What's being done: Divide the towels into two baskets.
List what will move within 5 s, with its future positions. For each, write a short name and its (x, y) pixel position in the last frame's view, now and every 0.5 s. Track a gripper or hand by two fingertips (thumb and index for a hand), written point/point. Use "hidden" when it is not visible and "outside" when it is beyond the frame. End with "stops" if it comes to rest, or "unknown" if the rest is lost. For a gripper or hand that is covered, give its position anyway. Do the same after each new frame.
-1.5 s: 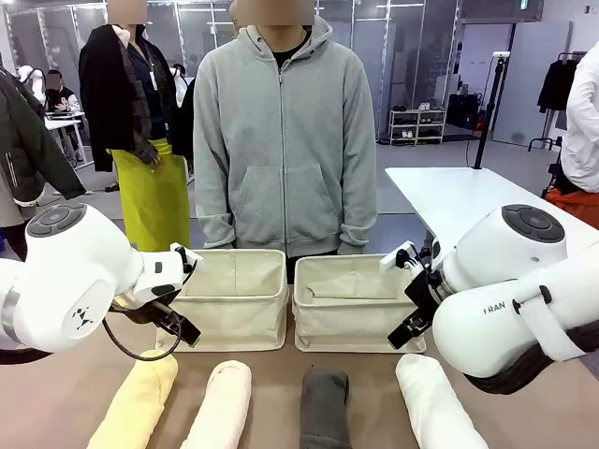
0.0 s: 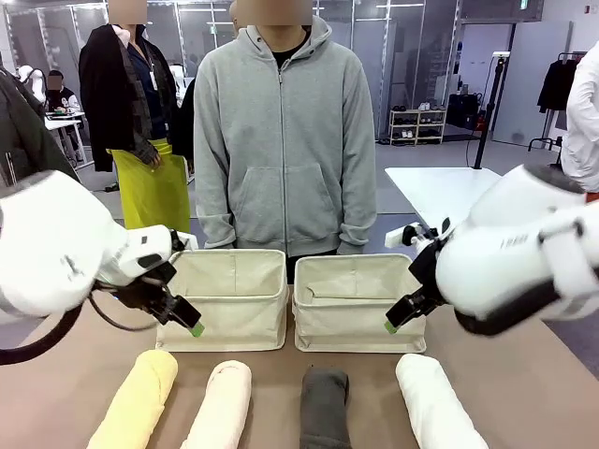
human hand: outside outside outside outside outside (238, 223)/(235, 237) (241, 231)/(235, 247) (246, 241)/(236, 259) (242, 242)/(233, 261) (232, 241)/(225, 261) (230, 240)/(223, 262)
robot's left gripper: (199, 332)/(170, 319) (155, 299)/(138, 308) (62, 275)/(60, 301) outside outside outside outside outside outside (63, 300)/(41, 320) (110, 340)/(73, 347)
robot's right gripper: (422, 313)/(390, 328) (436, 308)/(411, 301) (515, 298)/(507, 268) outside outside stops

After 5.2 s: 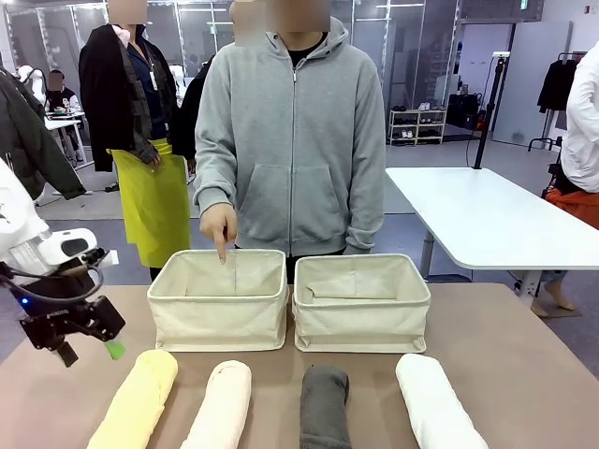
rolled yellow towel: (134, 407) (134, 407) (133, 407) (129, 403) (122, 389) (116, 376) (112, 373) (109, 372) (131, 333) (189, 278) (215, 270)
robot's left gripper: (117, 355)/(75, 361) (134, 376)/(88, 383) (158, 396)/(113, 400) (160, 407)/(124, 409) (150, 411)/(137, 412) (146, 377)/(128, 378) (119, 375)/(111, 367) (136, 378)/(135, 364) (142, 351)/(142, 336) (213, 285)/(216, 273) (226, 273)/(230, 262)

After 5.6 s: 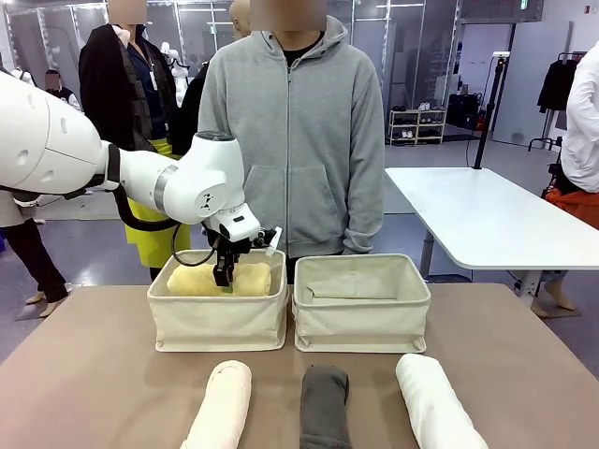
rolled yellow towel: (219, 281) (226, 292) (232, 300) stops
robot's left gripper: (228, 291)/(234, 275) (228, 294)/(237, 270) (228, 293)/(238, 268) (229, 294)/(238, 269) (224, 278)/(230, 254) (179, 263)/(184, 252) (78, 288)/(90, 295) outside/(3, 363) outside stops

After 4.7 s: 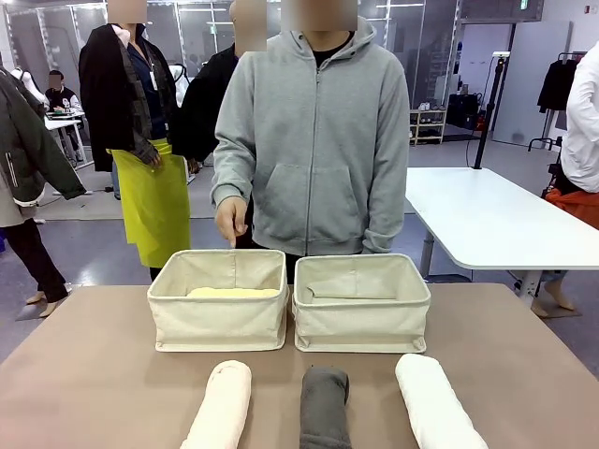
human hand: (241, 231)/(233, 246) (247, 245)/(235, 264) (248, 243)/(235, 262) (241, 239)/(229, 259) (228, 238)/(219, 259) (226, 239)/(218, 260) (227, 240)/(219, 261) stops
robot's left gripper: outside outside outside (61, 356)/(56, 381) (128, 341)/(108, 362) (199, 363)/(163, 373) (224, 401)/(184, 404) (238, 421)/(197, 423) (245, 437)/(211, 438) (244, 439)/(230, 439) (238, 423)/(222, 422)

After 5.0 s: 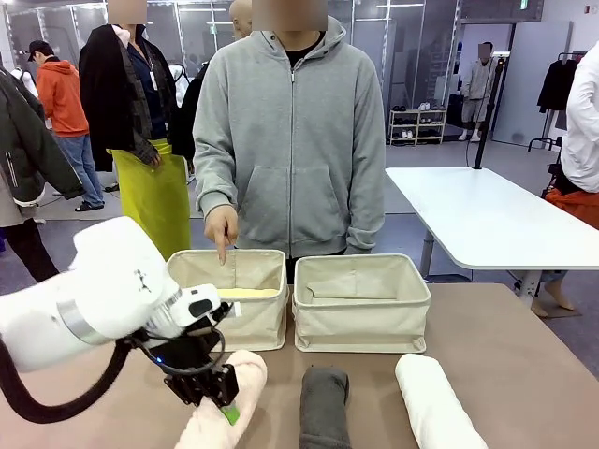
rolled pale pink towel: (220, 412) (154, 394) (136, 384) (146, 357) (182, 276) (195, 275) (208, 275) (216, 279) (216, 289) hidden hidden
robot's left gripper: (238, 423)/(222, 422) (170, 408)/(163, 398) (147, 398)/(144, 385) (157, 369)/(157, 353) (183, 290)/(184, 277) (215, 261)/(217, 249) (217, 273)/(221, 263) (213, 288)/(221, 268) (213, 287)/(223, 263) stops

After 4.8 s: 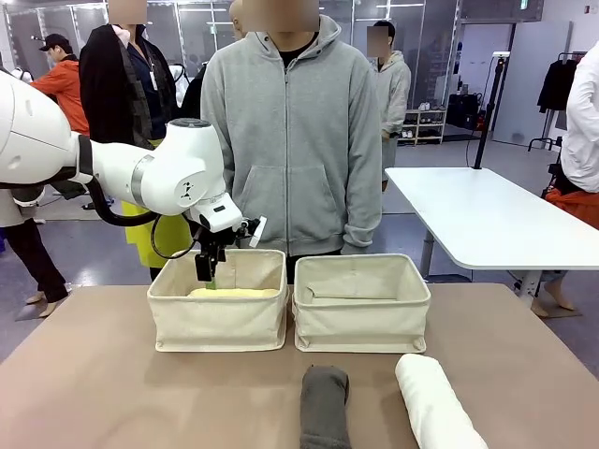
human hand: outside outside outside outside outside outside (237, 251)/(229, 261) (244, 248)/(235, 261) (253, 244)/(242, 262) (253, 242)/(242, 262) (247, 240)/(237, 261)
robot's left gripper: (212, 286)/(223, 260) (212, 285)/(223, 260) (202, 265)/(212, 244) (132, 251)/(146, 241) (7, 292)/(29, 300) outside outside stops
robot's right gripper: outside outside outside outside outside outside outside outside outside (573, 322)/(549, 293) (492, 348)/(458, 330)

